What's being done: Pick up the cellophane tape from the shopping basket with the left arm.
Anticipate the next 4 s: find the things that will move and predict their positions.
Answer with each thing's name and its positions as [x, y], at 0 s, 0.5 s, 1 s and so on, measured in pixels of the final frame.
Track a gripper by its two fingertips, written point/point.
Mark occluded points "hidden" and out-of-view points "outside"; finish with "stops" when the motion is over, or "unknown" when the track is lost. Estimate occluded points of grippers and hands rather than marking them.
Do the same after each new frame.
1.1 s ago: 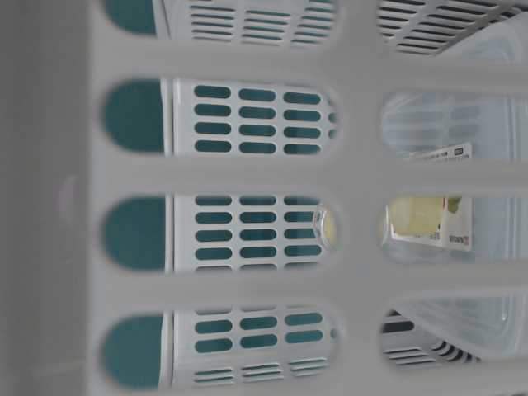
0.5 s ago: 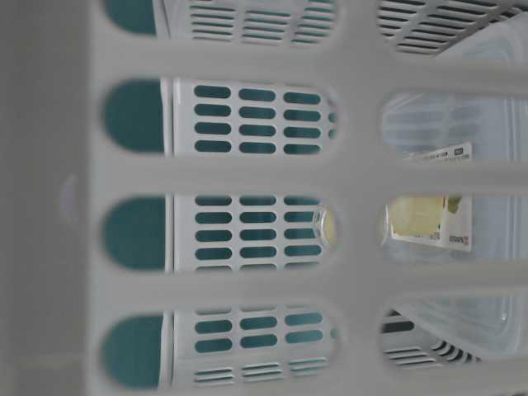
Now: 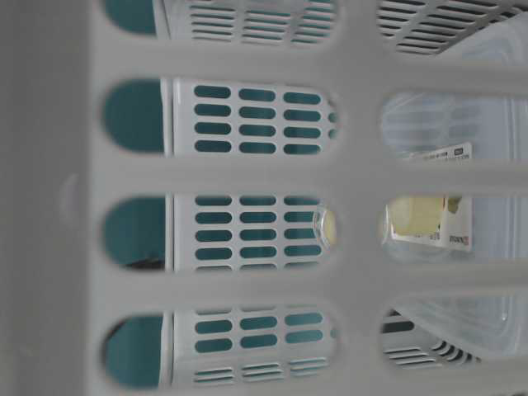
yellow cellophane tape roll: [415, 211] [415, 211] [415, 211] [415, 211] [357, 200] [299, 188] [223, 182] [98, 199] [102, 203]
black robot gripper: [165, 264]/[157, 271] [235, 221]/[227, 216] [321, 204]/[288, 213] [409, 205]/[395, 208] [356, 188]/[347, 200] [302, 172]/[298, 193] [229, 163]/[228, 187] [102, 182]/[96, 189] [106, 186]/[99, 191]

